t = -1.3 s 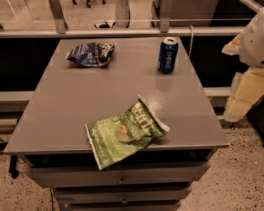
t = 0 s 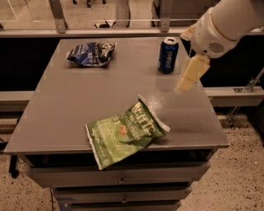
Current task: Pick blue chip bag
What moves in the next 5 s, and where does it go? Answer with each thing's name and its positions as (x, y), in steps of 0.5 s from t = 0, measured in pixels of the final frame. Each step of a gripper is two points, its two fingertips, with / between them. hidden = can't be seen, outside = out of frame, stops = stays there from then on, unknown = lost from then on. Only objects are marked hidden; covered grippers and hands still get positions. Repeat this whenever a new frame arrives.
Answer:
blue chip bag: (91, 55) (91, 55) (91, 55) (91, 55) (91, 55) (91, 55) (91, 55) (91, 55) (92, 55) (93, 50) (94, 46)
robot gripper: (178, 91)/(181, 36) (161, 83)/(166, 29) (150, 76)/(158, 23) (131, 66)/(146, 19) (97, 53)/(115, 14) (81, 53)/(101, 18) (78, 57)/(95, 26) (88, 61)/(101, 33) (93, 61)/(99, 44) (95, 51)/(98, 37) (97, 40)/(97, 31)

